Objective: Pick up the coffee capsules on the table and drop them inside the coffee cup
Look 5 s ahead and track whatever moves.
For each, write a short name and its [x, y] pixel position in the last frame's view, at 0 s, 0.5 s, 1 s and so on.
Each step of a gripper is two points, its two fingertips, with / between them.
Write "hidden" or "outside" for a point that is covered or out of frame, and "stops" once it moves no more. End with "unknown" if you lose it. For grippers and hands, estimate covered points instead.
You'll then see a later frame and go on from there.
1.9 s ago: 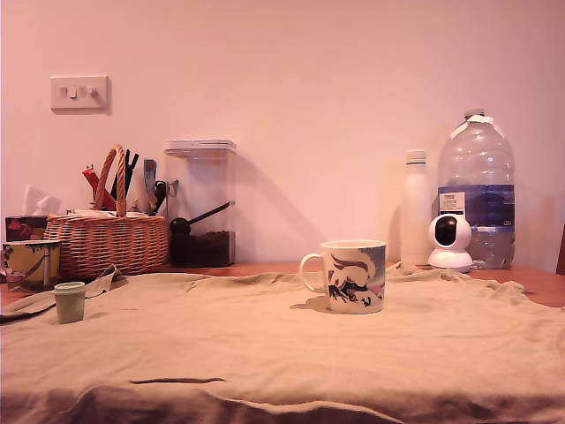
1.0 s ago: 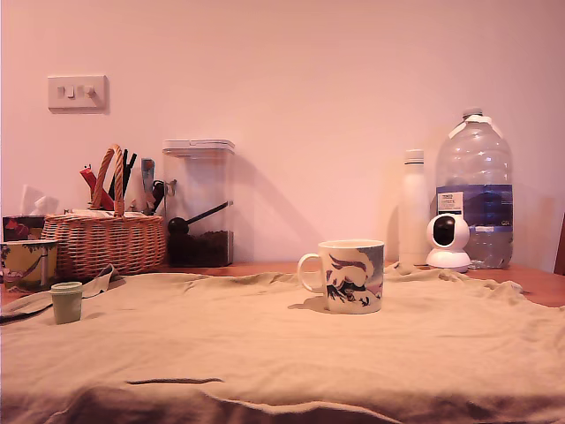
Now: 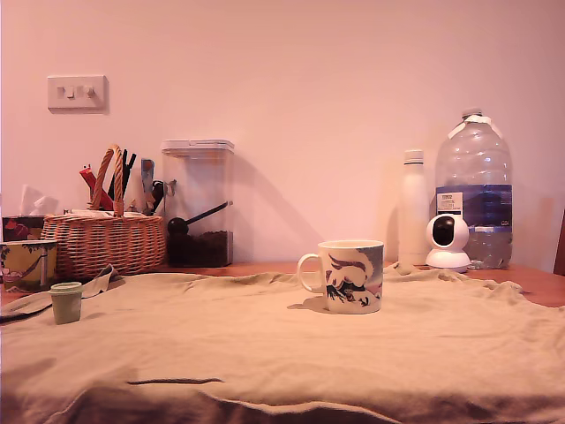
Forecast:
green coffee capsule: [67, 302] [67, 302] [67, 302] [67, 302] [67, 302] hidden hidden [94, 283] [116, 247] [147, 208] [182, 179]
gripper: outside outside/[15, 208] outside/[31, 242] [3, 277]/[51, 269] [39, 291]/[82, 284] [58, 304]/[98, 300] [64, 313]/[93, 310] [90, 294]/[106, 293] [132, 247]/[143, 244] [191, 183]/[201, 178] [197, 179]/[208, 174]

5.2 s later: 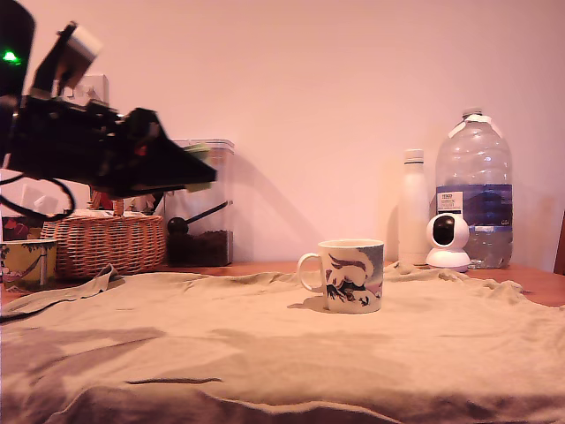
green coffee capsule: [196, 168] [237, 161] [278, 155] [311, 161] [339, 184] [343, 204] [341, 216] [342, 217] hidden hidden hidden
gripper: [199, 180]/[211, 176] [249, 129]/[262, 123] [276, 149]/[289, 143] [318, 174]/[331, 169] [344, 191]/[357, 186] [342, 221]/[356, 217] [341, 228]/[355, 225] [338, 232]/[358, 228] [332, 236]/[359, 229] [340, 227]/[346, 226] [314, 127]/[314, 127]

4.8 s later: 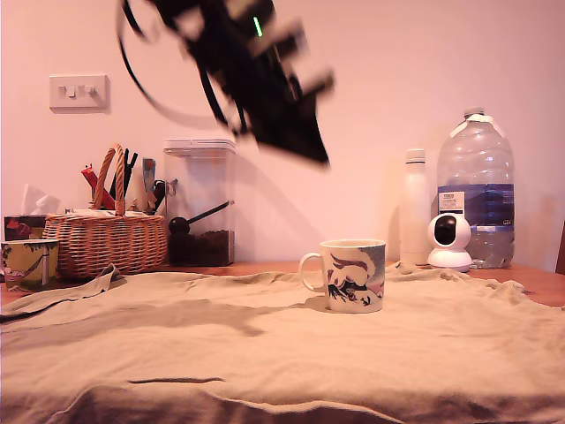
yellow coffee capsule: hidden hidden hidden hidden [259, 324] [204, 329] stops
gripper: [329, 185]/[329, 185] [278, 139]/[278, 139] [213, 174]/[213, 174] [140, 217]/[140, 217] [59, 247]/[59, 247] [58, 249]/[58, 249] [76, 242]/[76, 242] [125, 241]/[125, 241] [126, 183]/[126, 183] [72, 180]/[73, 180] [69, 179]/[72, 178]

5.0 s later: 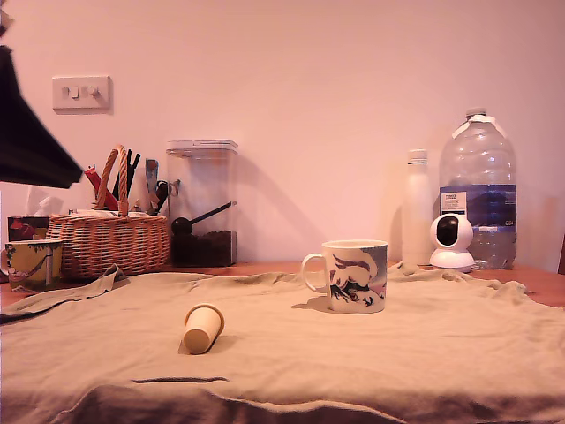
yellow coffee capsule: [204, 329] [204, 329] [204, 329] [204, 329] [204, 329] [204, 329] [204, 329] [204, 329] [205, 329] [217, 320] [232, 239]
gripper: [69, 179]/[72, 178] [101, 186]/[137, 167] [137, 193]/[198, 175] [160, 243]/[223, 231] [168, 284]/[231, 274] [153, 299]/[214, 284] [157, 330]/[216, 317] [177, 338]/[211, 331] [189, 337]/[211, 333] [205, 323]/[224, 323] [224, 207]/[242, 205]

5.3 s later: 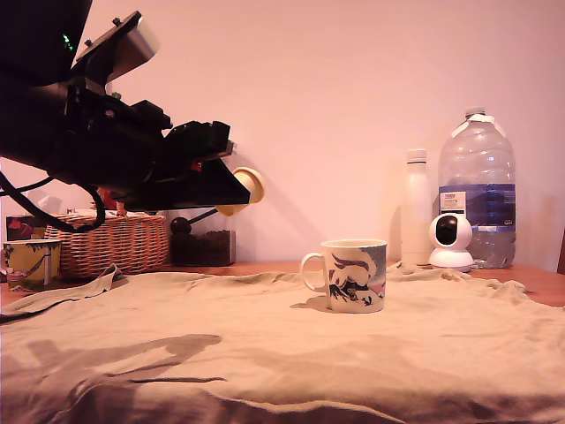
yellow coffee capsule: [240, 191] [252, 174] [290, 171] [324, 174] [338, 182] [346, 209] [350, 226] hidden hidden hidden hidden
gripper: [228, 200]/[245, 197] [241, 182]/[258, 178] [287, 182]/[303, 178] [322, 187]/[337, 183] [330, 188]/[345, 184] [343, 225]/[358, 221] [343, 232]/[358, 228] [337, 233]/[364, 227] [338, 231]/[364, 224] [348, 194]/[348, 194] [327, 137]/[327, 137]

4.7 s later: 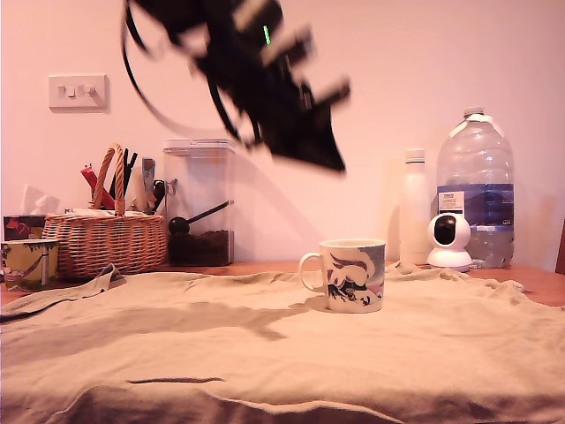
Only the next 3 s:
gripper: [342, 149]/[342, 149] [314, 115]/[314, 115] [249, 177]/[249, 177] [176, 202]/[176, 202] [93, 256]/[93, 256] [21, 237]/[21, 237] outside

